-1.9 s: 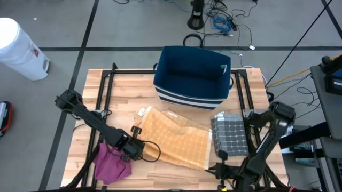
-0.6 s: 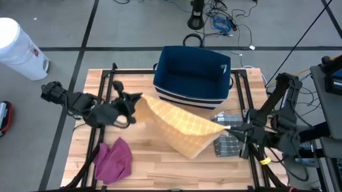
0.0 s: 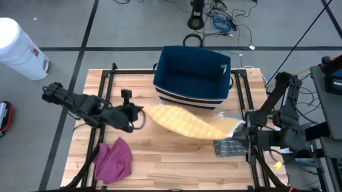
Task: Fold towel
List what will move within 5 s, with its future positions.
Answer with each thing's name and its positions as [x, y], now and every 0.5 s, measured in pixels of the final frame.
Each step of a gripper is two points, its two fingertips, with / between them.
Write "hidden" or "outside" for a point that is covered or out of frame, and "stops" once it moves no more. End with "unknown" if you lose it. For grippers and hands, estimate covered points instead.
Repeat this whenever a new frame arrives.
orange checked towel: [188, 124] [179, 138] [172, 143] [166, 149] stops
robot's left gripper: [143, 107]/[143, 107] [141, 127]/[141, 127] [133, 136]/[133, 136] [131, 137]/[129, 143] [136, 133]/[134, 141] [140, 129]/[139, 138] [151, 108]/[153, 116] [157, 108]/[159, 113] [161, 108]/[163, 113] [162, 112]/[163, 114] [164, 112]/[164, 112]
robot's right gripper: [226, 137]/[226, 137] [214, 168]/[214, 168] [206, 179]/[205, 174] [207, 178]/[207, 168] [208, 171]/[210, 163] [208, 166]/[210, 161] [209, 163]/[209, 163] stops

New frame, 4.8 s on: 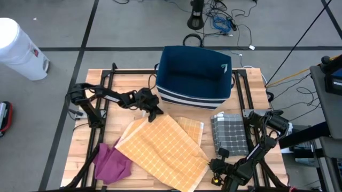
orange checked towel: [166, 149] [165, 149] [165, 146] [166, 143] [166, 139] [164, 136] [163, 134] [162, 132] stops
robot's left gripper: [163, 113]/[163, 114] [161, 111]/[161, 111] [151, 109]/[151, 109] [145, 118]/[145, 118] [136, 126]/[136, 126] [135, 126]/[135, 126] [134, 116]/[134, 116] [137, 113]/[137, 113] [137, 107]/[137, 108] [134, 98]/[138, 106] [139, 124]/[138, 133]
robot's right gripper: [209, 164]/[209, 164] [209, 163]/[209, 163] [211, 150]/[211, 150] [208, 137]/[208, 137] [208, 123]/[208, 123] [202, 115]/[202, 115] [201, 108]/[201, 108] [199, 110]/[199, 108] [201, 124]/[202, 117] [194, 159]/[193, 152] [192, 168]/[191, 162]

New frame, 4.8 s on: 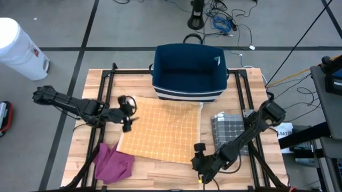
orange checked towel: [162, 130] [164, 129] [165, 129] [167, 129] [168, 129] [168, 129] [169, 129] [172, 140] [176, 154] [176, 148] [175, 138]
robot's left gripper: [138, 108]/[139, 118] [140, 137]/[137, 146] [142, 146]/[139, 154] [143, 150]/[140, 158] [144, 152]/[143, 161] [144, 150]/[144, 150] [144, 141]/[144, 141] [145, 133]/[145, 133] [141, 135]/[141, 135] [147, 113]/[147, 113] [152, 104]/[152, 105]
robot's right gripper: [192, 168]/[191, 161] [194, 164]/[193, 158] [200, 151]/[200, 151] [204, 145]/[204, 145] [203, 146]/[203, 146] [203, 146]/[203, 146] [203, 149]/[203, 149] [215, 157]/[215, 157] [227, 161]/[227, 161] [216, 134]/[216, 134] [209, 122]/[209, 122]

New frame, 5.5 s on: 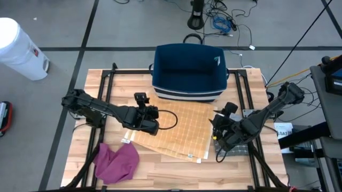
robot's left gripper: [149, 97]/[150, 105] [154, 125]/[152, 133] [158, 135]/[156, 143] [162, 137]/[159, 145] [162, 140]/[160, 148] [163, 143]/[161, 151] [163, 140]/[162, 146] [160, 141]/[158, 147] [156, 139]/[155, 145] [154, 135]/[152, 140] [147, 136]/[146, 139]
robot's right gripper: [210, 119]/[214, 111] [201, 148]/[201, 140] [192, 167]/[191, 159] [192, 166]/[191, 165] [193, 160]/[193, 160] [194, 161]/[194, 161] [194, 160]/[194, 160] [195, 161]/[195, 161] stops

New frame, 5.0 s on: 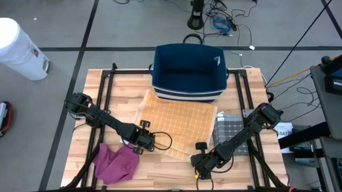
robot's left gripper: [147, 136]/[146, 139] [143, 138]/[143, 139] [138, 138]/[138, 139] [139, 142]/[139, 142] [140, 144]/[140, 144] stops
robot's right gripper: [197, 162]/[197, 162] [197, 163]/[197, 163] [198, 163]/[198, 163] [200, 163]/[200, 163] [201, 161]/[201, 159] [201, 160]/[200, 156] [201, 159]/[201, 156] [201, 159]/[201, 156] [202, 157]/[202, 155] [201, 158]/[201, 158] [203, 160]/[203, 160]

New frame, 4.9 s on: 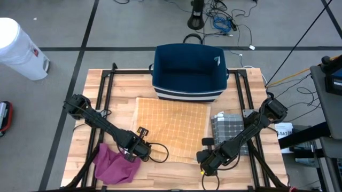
orange checked towel: [170, 131] [172, 135] [172, 136] stops
robot's right gripper: [202, 158]/[202, 158] [204, 170]/[204, 170] [202, 180]/[202, 179] [201, 176]/[199, 169] [199, 166]/[198, 161] [200, 176]/[199, 172] [199, 179]/[198, 175] stops

